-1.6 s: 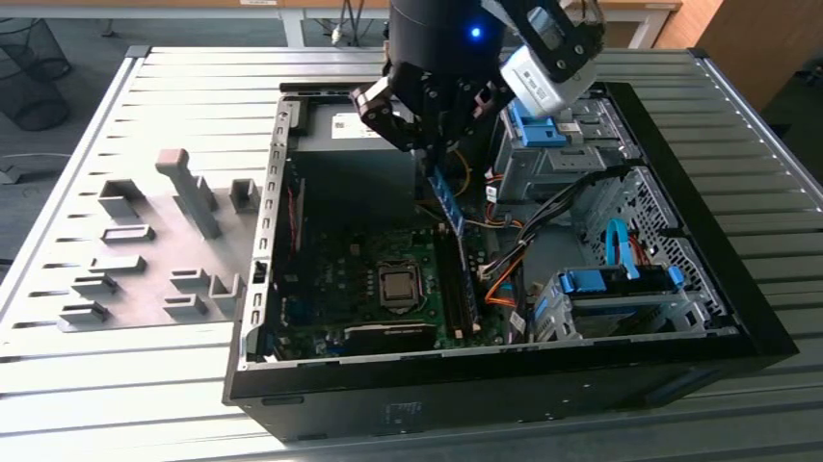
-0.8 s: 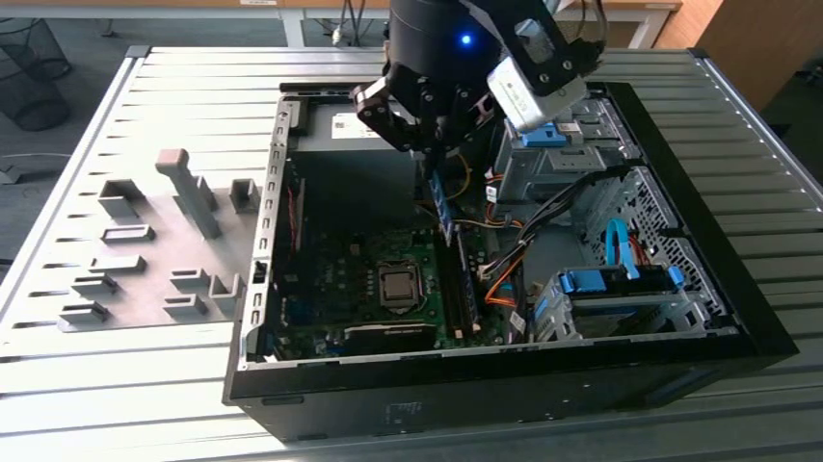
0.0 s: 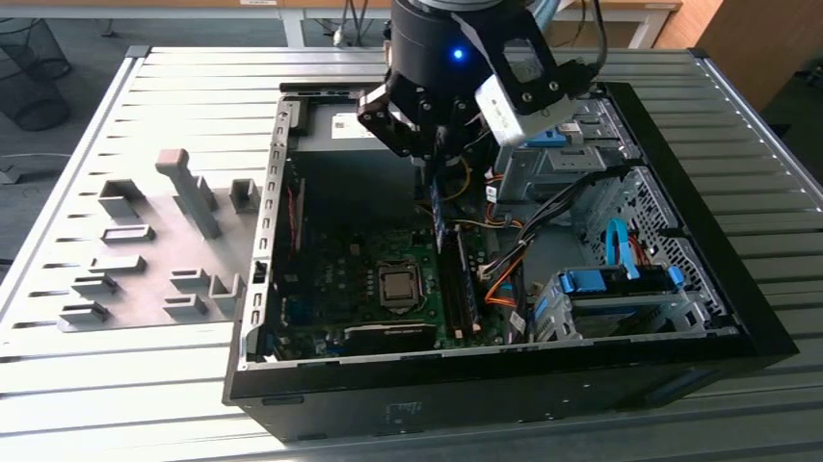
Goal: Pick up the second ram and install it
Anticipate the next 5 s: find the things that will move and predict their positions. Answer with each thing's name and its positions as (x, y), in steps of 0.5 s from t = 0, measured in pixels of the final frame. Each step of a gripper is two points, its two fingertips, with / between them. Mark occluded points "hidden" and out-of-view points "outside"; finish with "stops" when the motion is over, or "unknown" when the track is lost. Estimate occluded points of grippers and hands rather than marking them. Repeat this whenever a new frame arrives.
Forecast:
blue RAM stick: (435, 199) (442, 207) (448, 214) (451, 220) (455, 226) (455, 229) (455, 231) (455, 231) (457, 232) (458, 234) (459, 239)
gripper: (433, 185)/(429, 185) (439, 191)/(435, 191) (447, 196)/(443, 196) (452, 202)/(448, 202) (452, 208)/(448, 208) (451, 213)/(447, 213) (451, 214)/(447, 214) (451, 214)/(447, 214) (451, 214)/(447, 214) (454, 215)/(451, 216) (454, 221)/(451, 221)

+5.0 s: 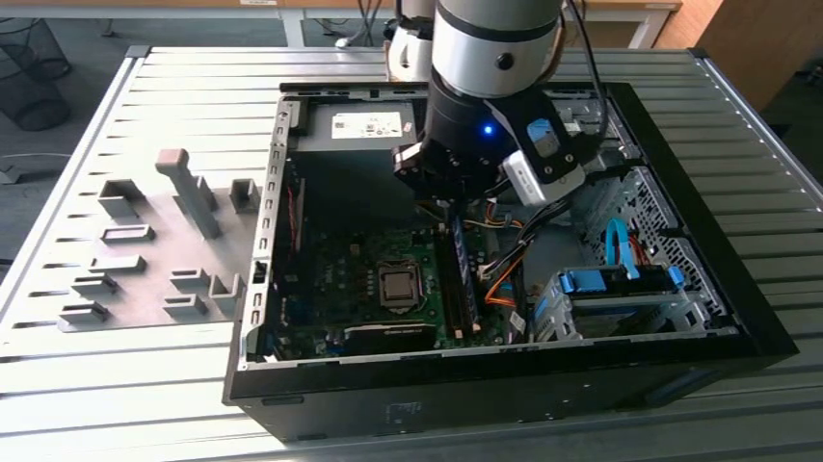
blue RAM stick: (459, 239) (458, 242) (457, 246) (457, 248) (458, 249) (459, 252) (460, 256) (461, 258) (461, 261) stops
gripper: (454, 221)/(451, 221) (454, 226)/(450, 226) (453, 230)/(449, 230) (452, 234)/(449, 234) (452, 235)/(449, 235) (454, 237)/(451, 237) (453, 242)/(450, 242) (452, 247)/(449, 247) (451, 252)/(448, 252) stops

